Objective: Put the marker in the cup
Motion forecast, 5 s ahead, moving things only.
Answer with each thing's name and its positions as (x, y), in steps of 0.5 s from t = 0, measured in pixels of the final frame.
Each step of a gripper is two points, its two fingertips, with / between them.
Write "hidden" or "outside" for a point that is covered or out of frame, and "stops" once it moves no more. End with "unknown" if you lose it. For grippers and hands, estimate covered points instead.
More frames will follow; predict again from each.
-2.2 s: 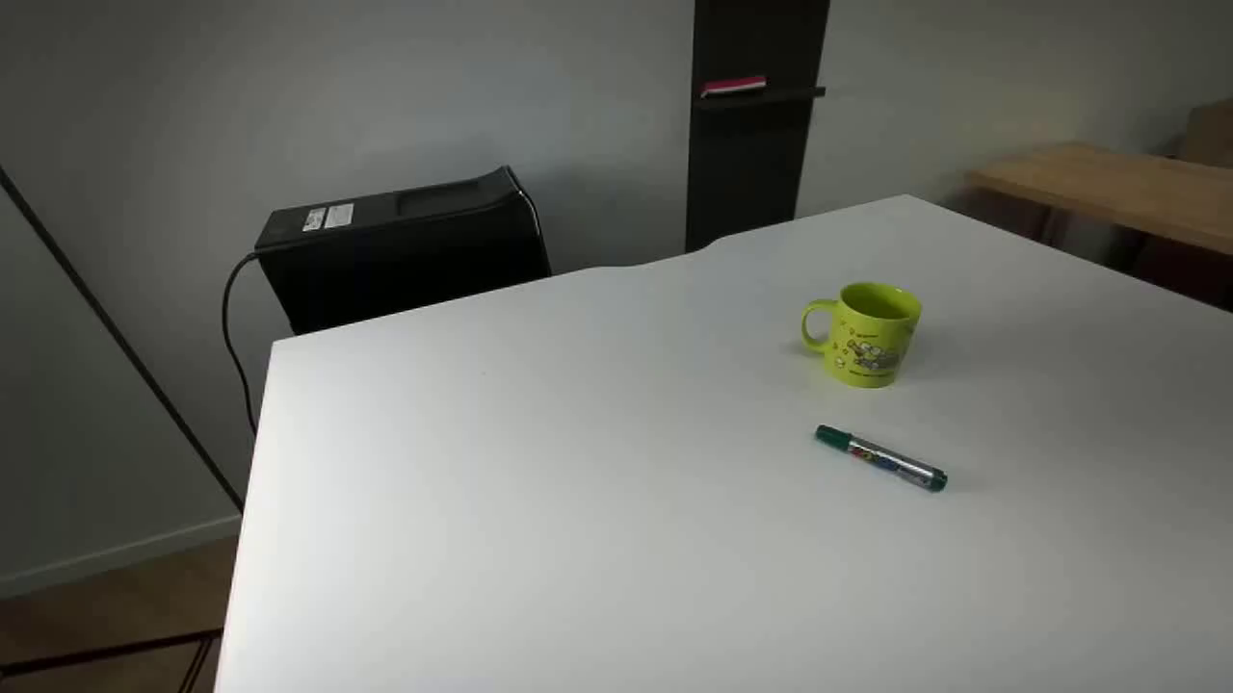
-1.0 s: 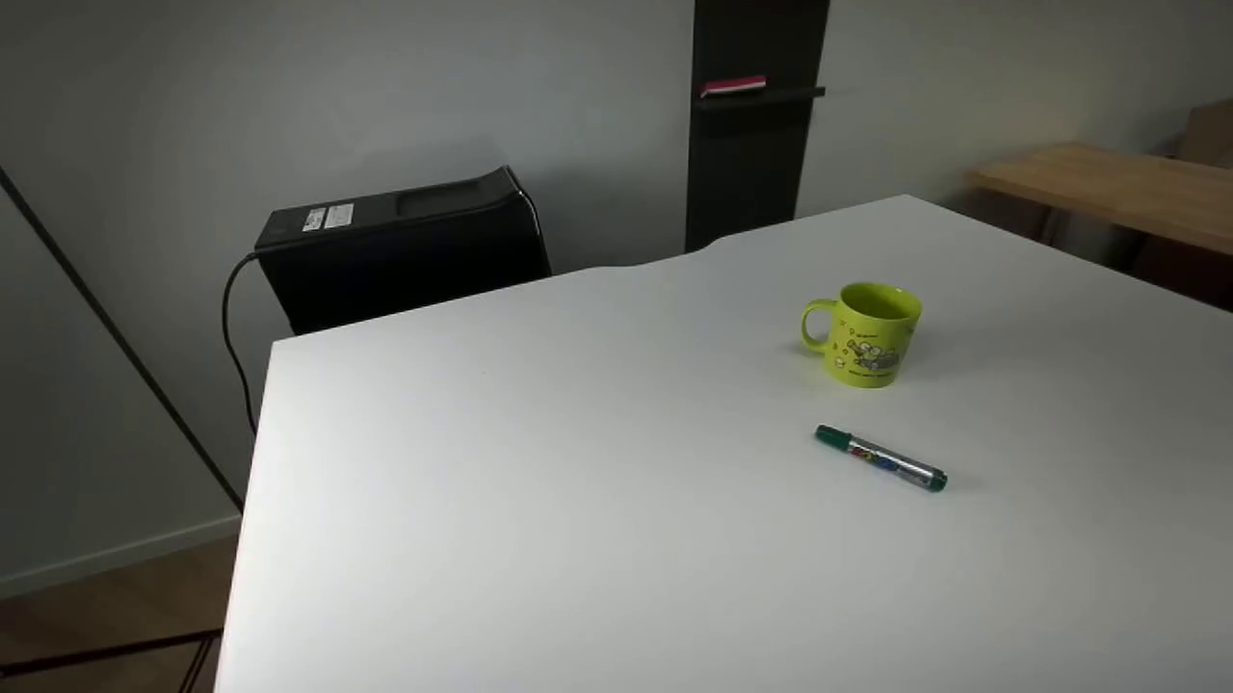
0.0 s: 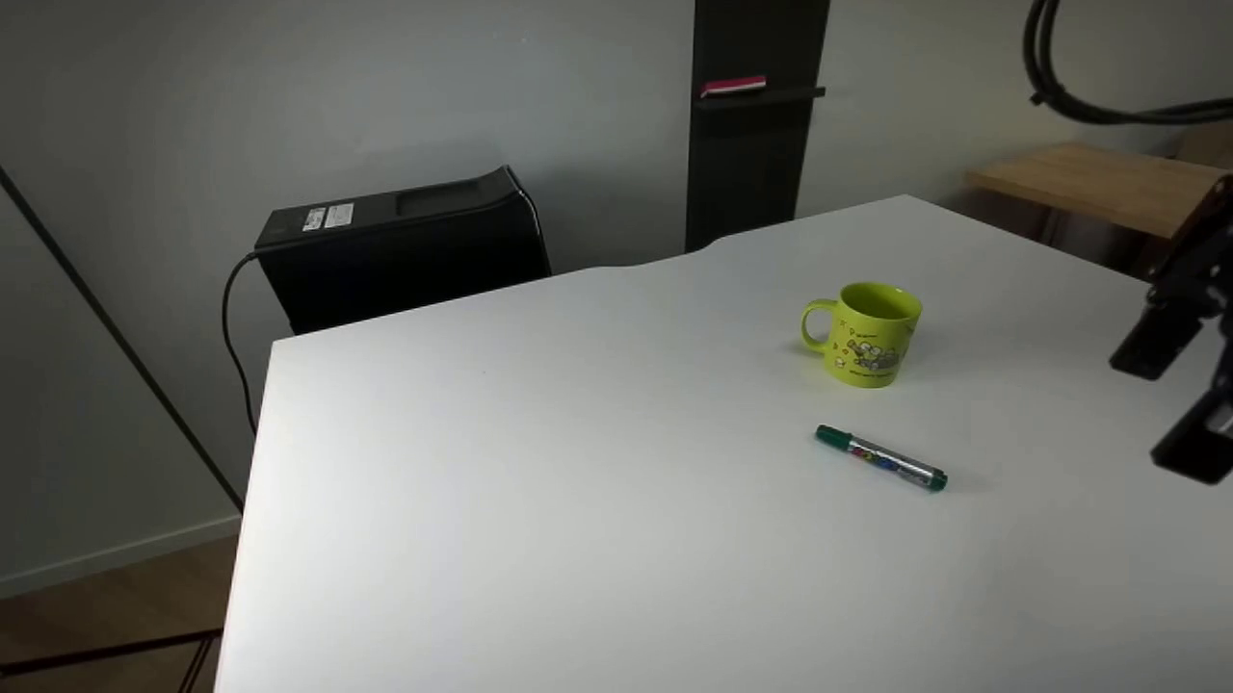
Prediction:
green-capped marker: (880, 458) (880, 458) (880, 458) (880, 458) (879, 455) (877, 447) (878, 442) (896, 431) (928, 396) (962, 345) (976, 331)
gripper: (1131, 370)/(1178, 460) (1057, 483)/(1074, 590) (1054, 468)/(1031, 548) (984, 495)/(958, 574) (920, 471)/(889, 539) (907, 435)/(871, 492) (907, 443)/(883, 482) (931, 444)/(920, 460) (944, 419)/(932, 435) (985, 360)/(970, 374) (1028, 335)/(1010, 348)

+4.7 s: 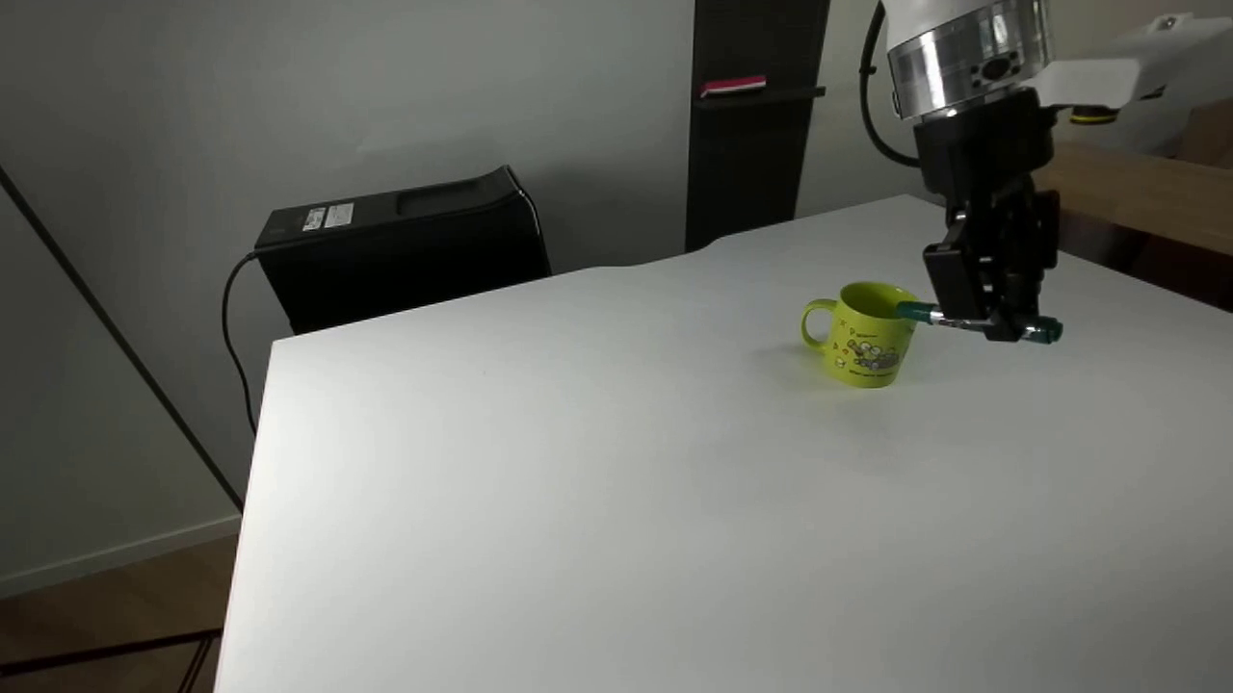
green-capped marker: (979, 321) (972, 338) (925, 327) (920, 286) (940, 279) (942, 299) (920, 300) (917, 301) (913, 302) (895, 298) (884, 291)
gripper: (1017, 334)/(1000, 347) (1011, 350)/(994, 362) (959, 340)/(941, 350) (943, 291)/(925, 301) (979, 290)/(960, 298) (979, 319)/(959, 327) (944, 314)/(925, 322) (931, 310)/(912, 318) (947, 321)/(925, 328) (932, 320)/(909, 325) (919, 310)/(896, 315)

